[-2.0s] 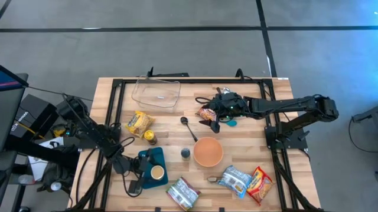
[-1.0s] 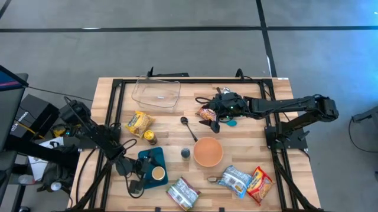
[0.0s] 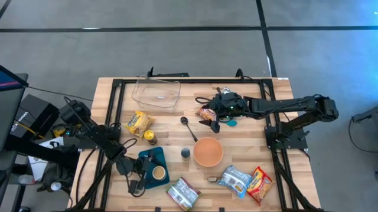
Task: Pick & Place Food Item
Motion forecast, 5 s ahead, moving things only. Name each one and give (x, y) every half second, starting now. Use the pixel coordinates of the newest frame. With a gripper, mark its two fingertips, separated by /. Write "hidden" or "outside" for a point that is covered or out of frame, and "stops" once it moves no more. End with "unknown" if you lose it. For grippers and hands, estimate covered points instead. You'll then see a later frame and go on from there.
robot's left gripper: (165, 168)/(161, 183) (164, 166)/(159, 182) (161, 147)/(159, 163) (161, 133)/(163, 146) (162, 131)/(165, 140) (158, 130)/(160, 135) (153, 129)/(156, 134) (150, 129)/(154, 134) (148, 126)/(154, 134) (147, 129)/(153, 137) (147, 130)/(153, 138)

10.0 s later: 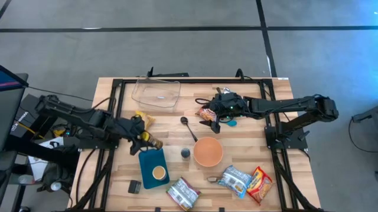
yellow-lidded jar: (152, 140) (151, 149) (151, 154) (153, 155) (154, 156) stops
robot's left gripper: (152, 137)/(153, 144) (151, 146)/(151, 154) (152, 150)/(153, 157) (152, 151)/(153, 159) (153, 151)/(154, 159) (156, 152)/(156, 161) (156, 152)/(156, 161) (155, 151)/(156, 162) (155, 152)/(155, 162) (156, 144)/(156, 155) (160, 134)/(162, 144)

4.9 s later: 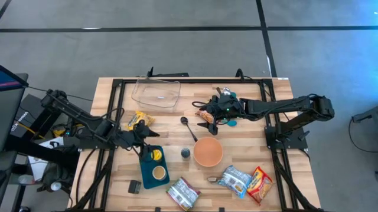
robot's left gripper: (160, 135)/(162, 146) (163, 129)/(165, 139) (167, 125)/(168, 137) (168, 126)/(169, 138) (171, 127)/(172, 139) stops
robot's right gripper: (197, 124)/(199, 110) (197, 131)/(198, 116) (198, 140)/(198, 125) (197, 146)/(197, 130) (197, 148)/(198, 131) (194, 153)/(195, 137) (189, 156)/(189, 140) (187, 158)/(188, 143) (187, 160)/(188, 145) stops

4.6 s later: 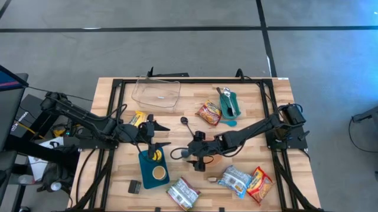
orange bowl: (208, 152) (208, 152) (208, 152) (208, 152) (208, 152) (215, 152) (222, 152) (225, 153) stops

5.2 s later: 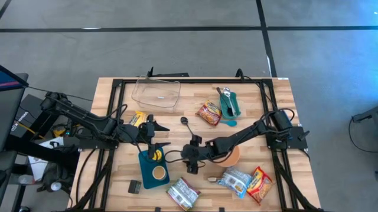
gray-capped spice shaker: (185, 154) (185, 154) (185, 154) (185, 154) (185, 154) (185, 150) (185, 146) stops
robot's left gripper: (170, 130)/(171, 143) (170, 130)/(171, 142) (170, 131)/(171, 143) (170, 131)/(171, 143) (170, 131)/(171, 143) (170, 132)/(171, 144) (178, 133)/(178, 145) (181, 137)/(181, 148) (183, 137)/(183, 150) (186, 137)/(185, 151) (189, 138)/(188, 151)
robot's right gripper: (183, 161)/(185, 150) (183, 161)/(185, 150) (183, 161)/(185, 151) (184, 159)/(185, 153) (184, 159)/(185, 153) (185, 155)/(186, 148) (183, 149)/(185, 143) stops

